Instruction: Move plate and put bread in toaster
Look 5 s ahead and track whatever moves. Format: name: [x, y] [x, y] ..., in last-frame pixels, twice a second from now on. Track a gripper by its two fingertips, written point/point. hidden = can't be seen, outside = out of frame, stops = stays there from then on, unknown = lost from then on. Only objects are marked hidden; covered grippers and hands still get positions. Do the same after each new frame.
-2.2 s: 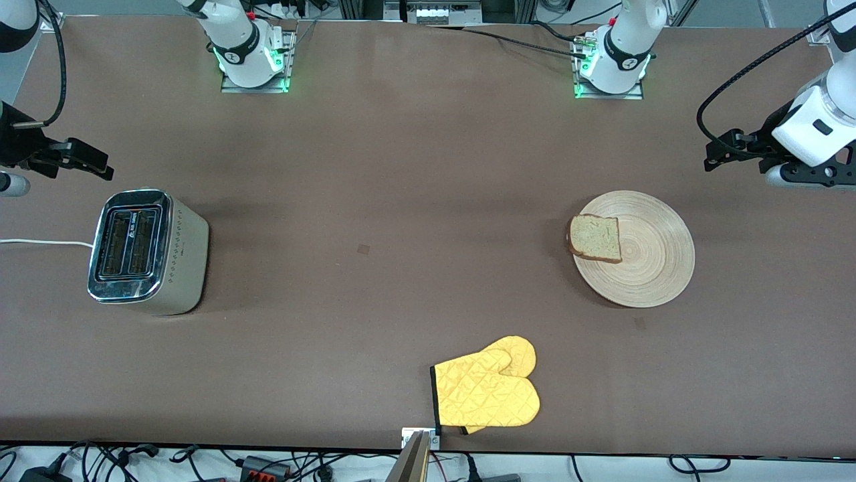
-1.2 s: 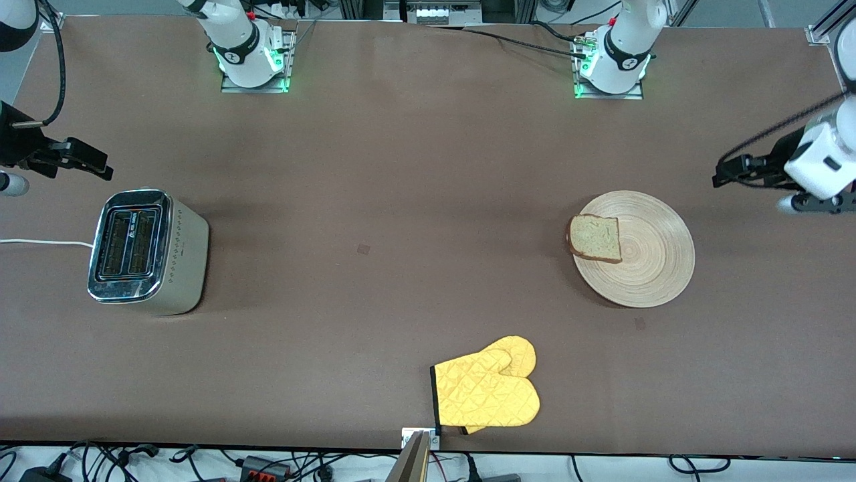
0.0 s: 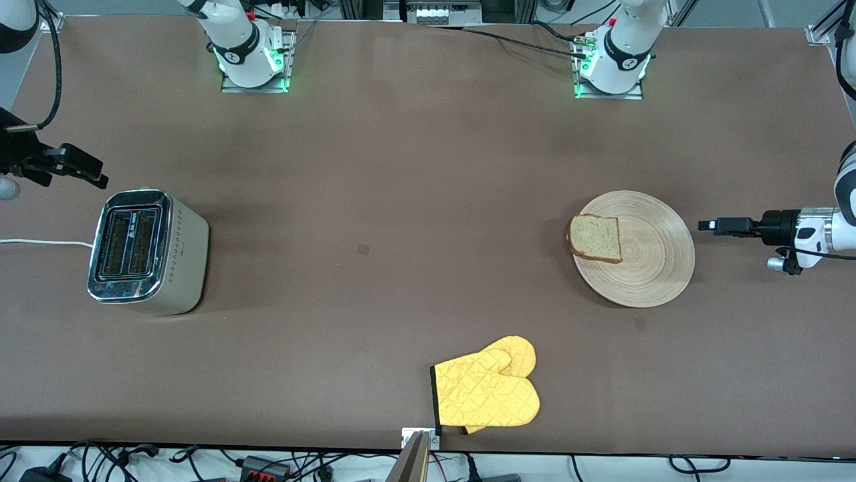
round wooden plate: [633, 248] [633, 248] [633, 248] [631, 248] [611, 250] [591, 251] [536, 240] [464, 237] [409, 238] [393, 238] [390, 237]
slice of bread: [594, 238] [594, 238] [594, 238] [592, 238] [571, 240] [550, 241] [498, 226] [429, 222] [373, 228] [358, 228] [356, 227]
robot's left gripper: [698, 226]/[712, 231] [682, 235]/[693, 239] [675, 241]/[685, 244] [672, 242]/[678, 244] [672, 241]/[673, 242] [645, 245]/[645, 246] [588, 239]/[588, 240] [511, 236]/[511, 237] [455, 234]/[456, 235] [434, 230]/[435, 230] [429, 229]/[434, 231]
robot's right gripper: [52, 182]/[103, 185] [55, 185]/[107, 186] [58, 185]/[110, 187] [59, 185]/[110, 187] [61, 181]/[112, 182] [61, 180]/[112, 181] [62, 179]/[113, 180] [65, 182]/[116, 183] [107, 199]/[155, 197] [183, 223]/[225, 216] [221, 233]/[260, 225]

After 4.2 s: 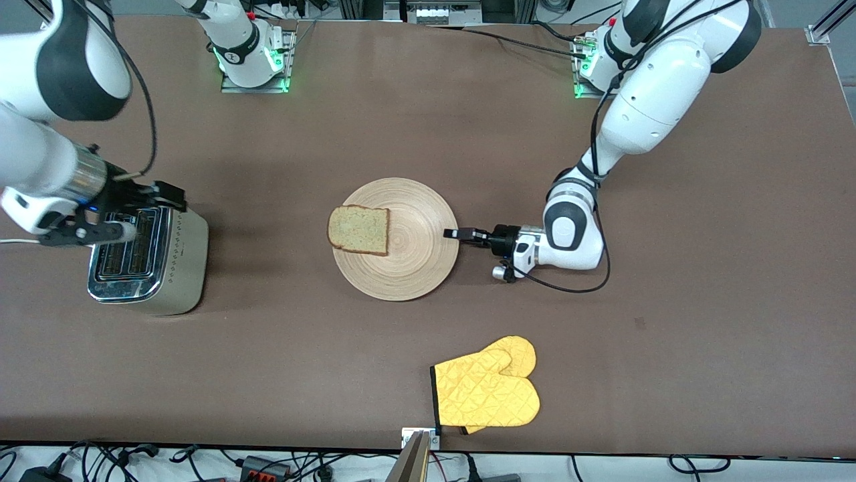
slice of bread: [358, 229] [357, 228] [356, 227] [354, 226] [354, 226] [354, 226] [354, 226] [354, 230] [291, 228] [209, 224] [143, 226]
robot's left gripper: [444, 233]/[446, 234] [431, 229]/[433, 230] [434, 233]/[439, 236] [494, 244]/[498, 247] [586, 238]/[592, 242] [660, 221]/[690, 227] [673, 203]/[719, 207] [669, 204]/[720, 209] [661, 183]/[710, 182] [671, 182]/[719, 178] [678, 185]/[725, 181]
robot's right gripper: [136, 211]/[181, 207] [197, 227]/[238, 219] [232, 235]/[270, 226] [268, 239]/[301, 234] [295, 233]/[328, 230] [306, 230]/[333, 227] [318, 226]/[335, 224] [325, 228]/[328, 228] [296, 229]/[299, 229] [182, 217]/[185, 217] [85, 209]/[89, 209]

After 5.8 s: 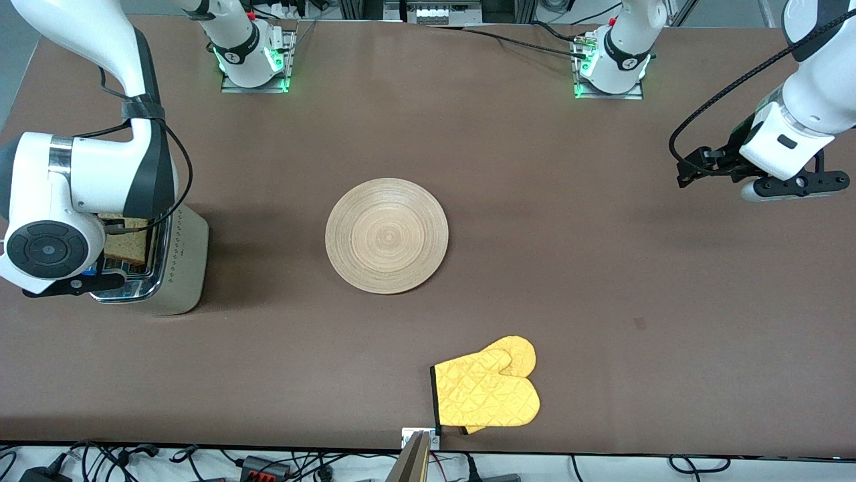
robot's right gripper: [81, 223]/[85, 223] [83, 224]/[87, 224] [92, 227]/[95, 227] [69, 237]/[113, 235] [73, 241]/[132, 240] [70, 240]/[120, 241] [52, 249]/[104, 251] [36, 234]/[87, 237] [51, 206]/[101, 207] [53, 187]/[104, 189] [55, 182]/[105, 183]

